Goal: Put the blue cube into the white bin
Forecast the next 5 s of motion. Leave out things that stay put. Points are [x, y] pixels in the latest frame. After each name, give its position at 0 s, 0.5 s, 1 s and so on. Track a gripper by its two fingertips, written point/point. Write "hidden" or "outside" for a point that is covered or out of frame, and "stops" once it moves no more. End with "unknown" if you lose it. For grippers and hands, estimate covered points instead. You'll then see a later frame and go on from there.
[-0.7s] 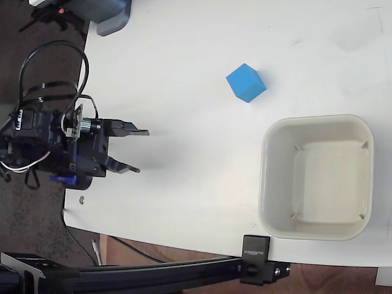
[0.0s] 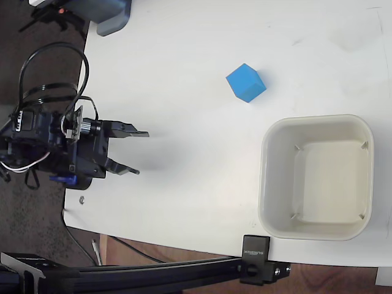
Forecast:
blue cube: [246, 83] [246, 83] [246, 83] [246, 83] [246, 83] [246, 83] [246, 83] [245, 84] [240, 86] [234, 88] [277, 145]
black robot gripper: [148, 135]/[139, 173] [175, 111]/[159, 153] [204, 88]/[182, 128] [231, 66]/[204, 99] [245, 56]/[219, 87] [251, 62]/[224, 92] [255, 66]/[228, 95] [257, 72]/[233, 99] [254, 75]/[232, 102] [248, 76]/[228, 104] [292, 127]/[281, 168]

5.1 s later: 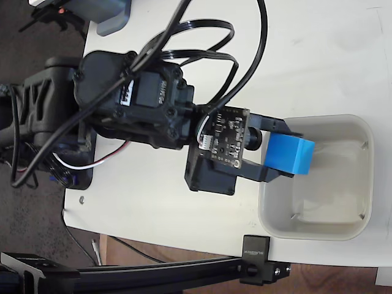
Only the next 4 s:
blue cube: [290, 154] [309, 186] [344, 187] stops
black robot gripper: [303, 135]/[293, 176] [322, 167]/[311, 208] [274, 163]/[257, 216] [186, 141]/[174, 184] [150, 128]/[141, 166] [149, 123]/[141, 160] stops

